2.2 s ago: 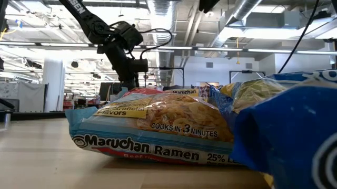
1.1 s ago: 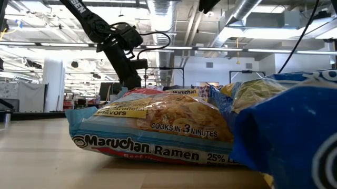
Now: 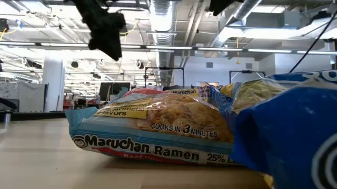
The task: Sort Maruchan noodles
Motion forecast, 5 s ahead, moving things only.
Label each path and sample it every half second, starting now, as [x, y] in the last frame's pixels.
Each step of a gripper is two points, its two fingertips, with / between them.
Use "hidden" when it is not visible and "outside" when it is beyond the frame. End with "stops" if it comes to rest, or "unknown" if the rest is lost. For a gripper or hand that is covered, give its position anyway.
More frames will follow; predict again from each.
dark blue soy sauce ramen packet: [292, 126] [292, 126] [292, 126] [292, 126] [293, 126] [297, 134] [298, 109] [299, 83] [261, 61] [213, 53] [215, 60]
robot's left gripper: [118, 60]/[121, 57] [101, 31]/[102, 25] [92, 16]/[92, 8] [90, 17]/[90, 8] [89, 18]/[89, 10] [90, 20]/[90, 12] [89, 24]/[89, 16] [89, 24]/[89, 16] [87, 26]/[87, 19] [90, 31]/[90, 25] [92, 33]/[93, 30]
robot's right gripper: [210, 12]/[214, 16] [228, 4]/[233, 13] outside/[275, 7] outside/[314, 19] [334, 36]/[306, 77] outside/[319, 133] outside outside [253, 43]/[253, 43] [205, 42]/[205, 42] [218, 46]/[218, 46]

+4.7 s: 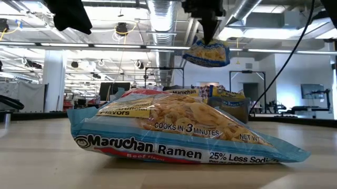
dark blue soy sauce ramen packet: [207, 53] [221, 65] [223, 77] [225, 89] [224, 93] [224, 96] stops
robot's left gripper: [91, 32]/[91, 27] [92, 34]/[94, 30] [92, 35]/[94, 32] [91, 38]/[94, 36] stops
robot's right gripper: [208, 44]/[208, 44] [220, 56]/[220, 56] [222, 81]/[222, 81] [221, 82]/[221, 82] [220, 79]/[220, 79] [224, 93]/[224, 93] [223, 94]/[223, 93] [222, 83]/[222, 81] [223, 86]/[225, 86] [221, 93]/[222, 93] [224, 91]/[225, 91]

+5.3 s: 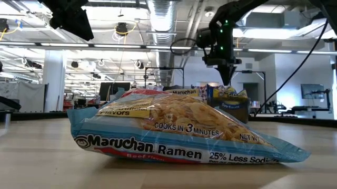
light blue less-sodium beef ramen packet: [176, 131] [176, 131] [176, 131] [176, 131] [176, 131] [176, 131] [176, 131] [176, 131] [176, 131] [192, 130] [201, 121]
robot's left gripper: [90, 39]/[93, 38] [88, 40]/[91, 39] [89, 39]/[92, 38] [89, 39]/[92, 38] [93, 37]/[95, 35] [99, 24]/[100, 18] [95, 17]/[95, 9] [94, 19]/[93, 11] [93, 20]/[92, 12] [93, 21]/[93, 13] [94, 23]/[94, 15]
robot's right gripper: [227, 86]/[229, 85] [232, 92]/[234, 91] [236, 76]/[238, 75] [238, 52]/[239, 53] [239, 30]/[241, 35] outside/[218, 4] outside/[189, 18] [173, 22]/[171, 48] [184, 79]/[182, 94] [197, 117]/[192, 127] [201, 122]/[201, 123]

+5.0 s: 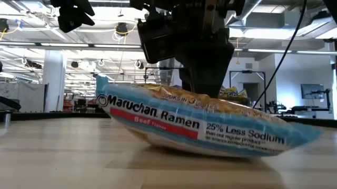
light blue less-sodium beef ramen packet: [199, 121] [197, 101] [183, 77] [181, 72] [181, 76] [181, 80] [179, 82] [181, 86] [184, 91] stops
robot's left gripper: [94, 23]/[94, 15] [94, 24]/[94, 16] [95, 25]/[95, 18] [96, 27]/[96, 20] [96, 30]/[98, 24] [97, 32]/[100, 27] stops
robot's right gripper: [202, 121]/[201, 123] [199, 87]/[199, 87] [186, 62]/[186, 62] [186, 62]/[186, 62] [185, 69]/[184, 69] [182, 71]/[182, 71] [181, 72]/[181, 72] [189, 86]/[189, 85] [193, 86]/[193, 84] [186, 71]/[187, 69] [166, 79]/[166, 79]

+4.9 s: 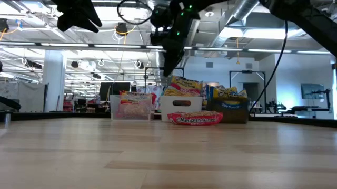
robot's left gripper: [99, 31]/[101, 26] [99, 31]/[101, 27] [98, 31]/[101, 27] [98, 31]/[101, 27] [96, 34]/[98, 30] [95, 35]/[97, 31] [92, 37]/[94, 34] stops
robot's right gripper: [165, 75]/[166, 76] [169, 93]/[170, 93] [172, 100]/[173, 100] [172, 83]/[173, 84] [186, 72]/[187, 75] [187, 35]/[188, 41] [198, 3]/[199, 8] [224, 3]/[225, 7] [288, 22]/[289, 27] outside outside

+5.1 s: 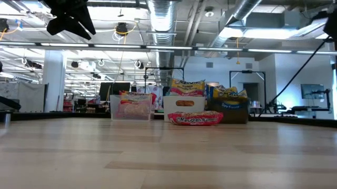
red beef ramen packet: hidden hidden hidden hidden [300, 69] [267, 58] [212, 41] [199, 30] [200, 27] [186, 36] [172, 45]
robot's left gripper: [91, 38]/[95, 33] [91, 38]/[95, 33] [92, 38]/[96, 33] [92, 38]/[95, 33] [92, 37]/[95, 33] [91, 37]/[96, 31] [116, 33]/[123, 22] [139, 43]/[146, 32] [155, 48]/[162, 36] [161, 42]/[167, 28] [153, 48]/[161, 34]
robot's right gripper: outside outside outside outside outside [267, 62]/[267, 62] [225, 47]/[225, 47] [210, 36]/[210, 36] [210, 33]/[210, 33] [210, 52]/[210, 52] [191, 61]/[191, 61]

